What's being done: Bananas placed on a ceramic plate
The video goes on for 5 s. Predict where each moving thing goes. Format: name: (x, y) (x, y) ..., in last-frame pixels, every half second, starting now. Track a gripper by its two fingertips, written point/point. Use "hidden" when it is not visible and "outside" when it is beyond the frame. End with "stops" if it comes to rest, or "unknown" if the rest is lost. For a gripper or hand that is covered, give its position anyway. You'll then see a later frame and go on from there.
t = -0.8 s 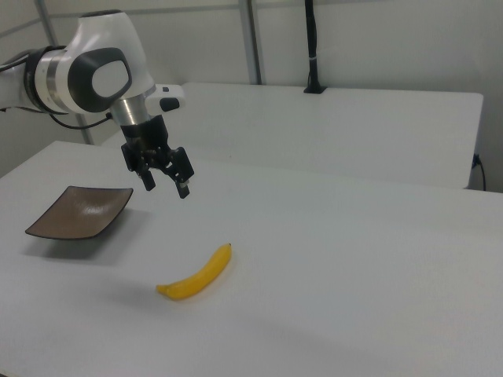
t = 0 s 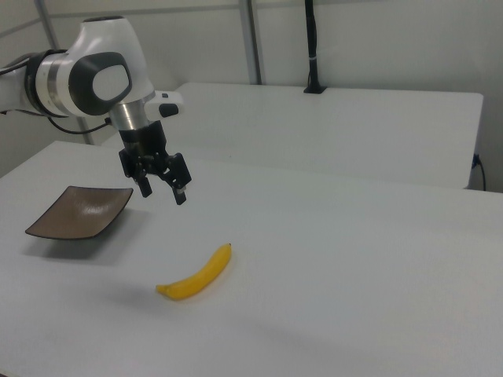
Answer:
yellow banana: (200, 278) (200, 278) (200, 278) (200, 278) (200, 278) (200, 278) (200, 278) (200, 265) (200, 244) (168, 217) (142, 213)
gripper: (181, 201)/(150, 195) (184, 217)/(152, 210) (194, 243)/(164, 234) (208, 256)/(180, 243) (214, 271)/(189, 256) (215, 290)/(192, 275) (207, 287)/(199, 282) (209, 280)/(201, 275) (209, 255)/(201, 249) (176, 230)/(169, 224) (135, 205)/(128, 200)

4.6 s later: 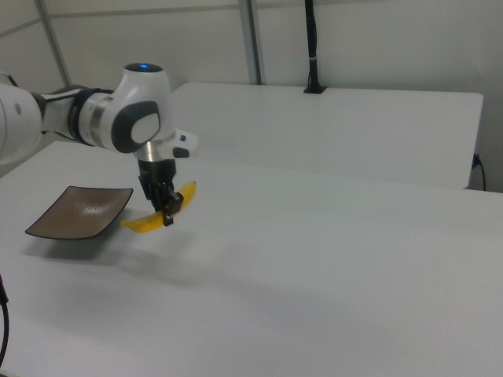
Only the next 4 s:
yellow banana: (163, 213) (138, 213) (113, 213) (92, 214) (87, 214) (83, 214) stops
gripper: (171, 225)/(164, 220) (128, 204)/(122, 198) (98, 204)/(92, 198) (87, 207)/(71, 194) (104, 200)/(80, 187) (145, 200)/(113, 197) (175, 192)/(142, 188) (185, 192)/(151, 184) (185, 195)/(150, 188)

